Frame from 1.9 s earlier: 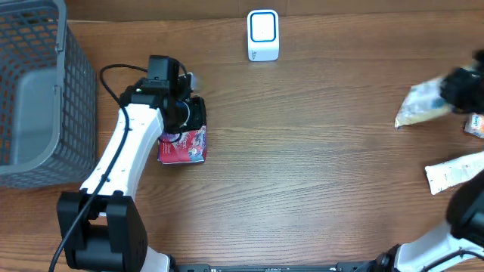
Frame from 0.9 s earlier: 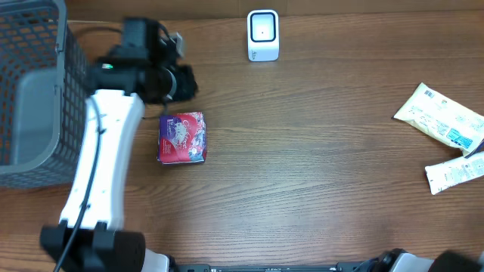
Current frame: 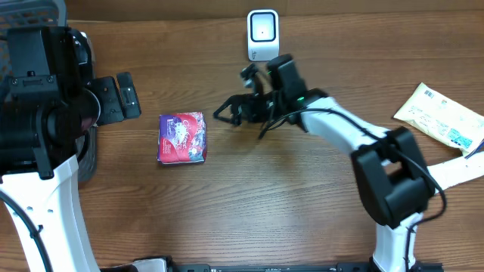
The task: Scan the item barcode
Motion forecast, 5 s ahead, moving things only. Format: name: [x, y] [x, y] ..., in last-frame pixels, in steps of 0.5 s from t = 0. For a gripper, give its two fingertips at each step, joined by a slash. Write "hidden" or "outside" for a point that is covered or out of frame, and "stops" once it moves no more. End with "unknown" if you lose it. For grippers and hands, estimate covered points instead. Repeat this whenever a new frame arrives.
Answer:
pink and purple packet: [182, 138] [182, 138] [182, 138] [178, 142] [203, 127] [245, 121] [279, 116] [278, 115] [277, 114] [282, 114] [296, 118]
robot's left gripper: [75, 106]/[129, 93] [76, 115]/[129, 101] [77, 117]/[130, 102] [77, 119]/[130, 104] [77, 117]/[130, 102] [98, 102]/[144, 88] [139, 82]/[173, 75] [226, 106]/[237, 106] [254, 101]/[254, 101] [256, 110]/[257, 110] [247, 117]/[267, 113]
robot's right gripper: [213, 117]/[232, 114] [205, 109]/[224, 103] [192, 127]/[209, 118] [196, 128]/[196, 128] [224, 114]/[224, 114] [279, 105]/[279, 105] [284, 117]/[318, 115] [291, 119]/[314, 126] [294, 124]/[299, 127] [294, 122]/[295, 122] [319, 118]/[319, 118]

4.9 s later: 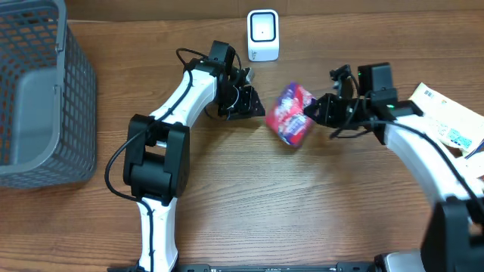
pink and purple packet: [291, 114] [315, 135] [334, 152] [334, 152] [333, 151] [335, 148] [355, 134] [355, 104] [327, 108] [316, 139] [338, 151]
robot's left gripper: [250, 115]/[264, 113] [227, 104]/[254, 96] [219, 110]/[247, 105] [220, 111]/[248, 107] [218, 114]/[246, 110] [214, 117]/[243, 113] [213, 113]/[242, 110] [213, 106]/[242, 103] [196, 96]/[227, 94] [142, 68]/[170, 56] [156, 69]/[183, 60]
robot's right gripper: [307, 113]/[307, 113] [316, 129]/[316, 129] [323, 128]/[364, 136] [349, 142]/[379, 158] [345, 145]/[363, 155] [344, 153]/[346, 154] [384, 131]/[387, 131] [363, 105]/[365, 104] [315, 105]/[317, 104] [290, 129]/[304, 114] [279, 160]/[312, 150]

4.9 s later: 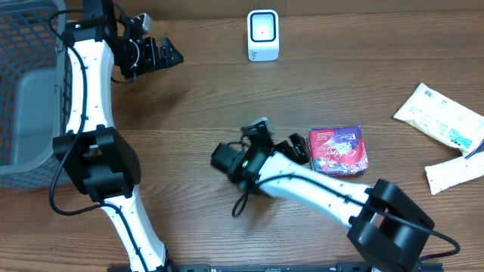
pink and purple packet: [338, 151] [338, 152] [337, 152] [338, 152] [305, 144] [295, 141] [294, 141] [267, 143] [235, 146] [202, 149] [215, 156]
robot's left gripper: [153, 69]/[181, 59] [157, 69]/[185, 60] [157, 68]/[185, 60] [157, 69]/[185, 60] [155, 70]/[183, 62] [148, 77]/[176, 67] [146, 76]/[174, 66] [134, 76]/[161, 65] [131, 75]/[159, 64] [131, 81]/[159, 69] [133, 89]/[161, 75]
robot's right gripper: [274, 156]/[305, 142] [292, 135]/[329, 127] [293, 130]/[327, 127] [318, 138]/[321, 138] [284, 140]/[284, 140] [240, 137]/[266, 138] [255, 147]/[288, 134] [266, 141]/[284, 134] [266, 144]/[268, 144] [195, 129]/[195, 129] [224, 116]/[224, 117]

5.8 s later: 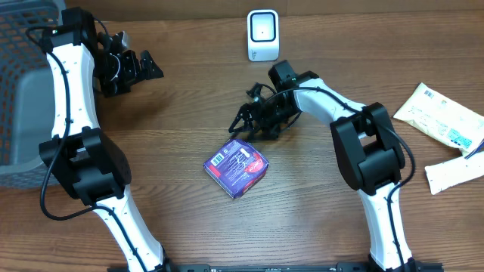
pink and purple packet: [236, 167] [236, 167] [236, 167] [236, 167] [236, 167] [235, 166] [234, 165] [238, 155] [248, 131] [259, 116] [266, 113]
robot's left gripper: [132, 90]/[160, 75] [130, 93]/[159, 79] [152, 84]/[178, 76] [157, 82]/[183, 75] [157, 82]/[182, 75] [156, 84]/[181, 77] [152, 87]/[179, 80] [151, 88]/[179, 82] stops
robot's right gripper: [231, 133]/[249, 139] [264, 106]/[294, 105] [313, 91]/[342, 100] [303, 145]/[322, 158] [274, 157]/[285, 167] [249, 163]/[266, 179] [246, 167]/[253, 173] [254, 164]/[259, 166] [260, 136]/[263, 136] [280, 126]/[282, 127] [281, 130]/[282, 131]

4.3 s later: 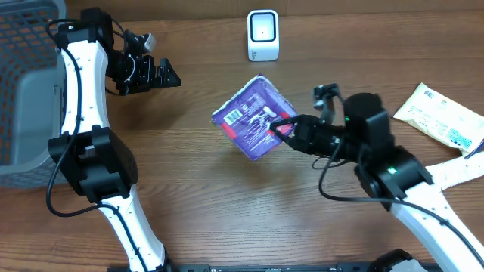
pink and purple packet: [256, 116] [263, 116] [271, 103] [293, 37] [287, 16] [275, 1] [273, 7] [270, 12] [333, 11] [410, 19] [464, 58]
robot's right gripper: [272, 127]/[274, 128] [281, 130]/[282, 131] [283, 121]/[283, 122] [314, 45]/[315, 45] [301, 26]/[302, 26] outside [283, 13]/[283, 13] [281, 22]/[281, 22] [313, 1]/[313, 1] [393, 31]/[393, 31] outside

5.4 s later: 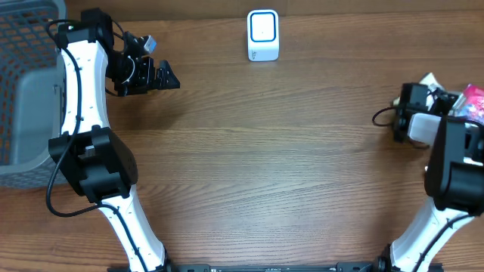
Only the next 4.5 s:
robot's left gripper: [149, 91]/[177, 85] [149, 91]/[177, 85] [139, 94]/[170, 90] [132, 69]/[164, 68] outside/[158, 7] [49, 8]/[121, 19] outside/[97, 111] [2, 184]/[101, 174] [1, 260]/[104, 240] [17, 237]/[112, 220]
robot's right gripper: [450, 130]/[480, 140] [464, 27]/outside outside outside [446, 40]/outside [462, 90]/outside [481, 181]/outside outside [453, 237]/outside [406, 152]/[454, 143]

